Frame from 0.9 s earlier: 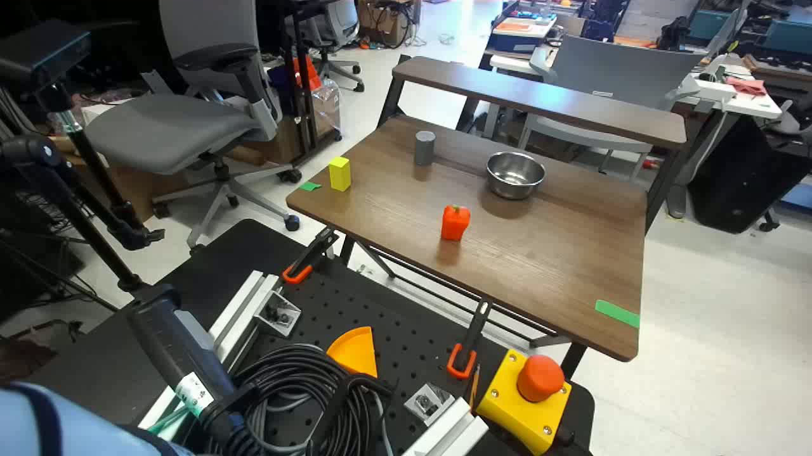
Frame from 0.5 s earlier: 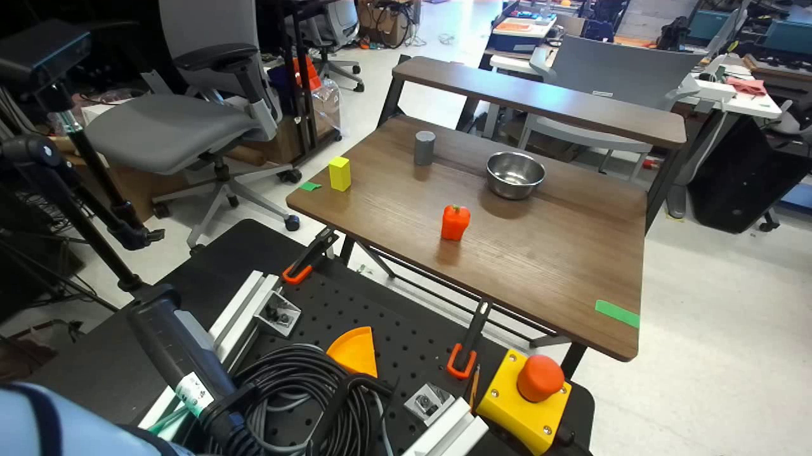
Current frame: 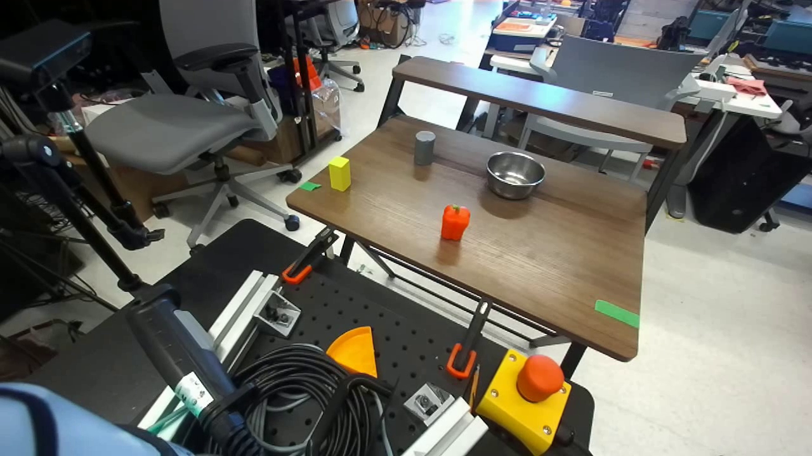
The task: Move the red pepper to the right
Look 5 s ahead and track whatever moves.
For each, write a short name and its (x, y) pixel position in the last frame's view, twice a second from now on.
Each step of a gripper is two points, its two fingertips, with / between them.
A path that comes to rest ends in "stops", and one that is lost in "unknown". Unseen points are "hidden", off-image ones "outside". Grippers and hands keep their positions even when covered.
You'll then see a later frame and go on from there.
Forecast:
red bell pepper: (455, 223) (455, 223) (455, 223) (455, 223) (454, 222) (455, 209) (490, 192) (544, 207) (598, 222) (613, 232) (609, 234)
gripper: (418, 9)/outside (476, 111)/(427, 77) (478, 188)/(438, 157) (480, 221)/(442, 195) (473, 233)/(440, 211) (460, 225)/(445, 215) (510, 192)/(496, 180) (615, 195)/(599, 179) (641, 241)/(627, 225) (616, 254)/(603, 240) (621, 248)/(597, 224)

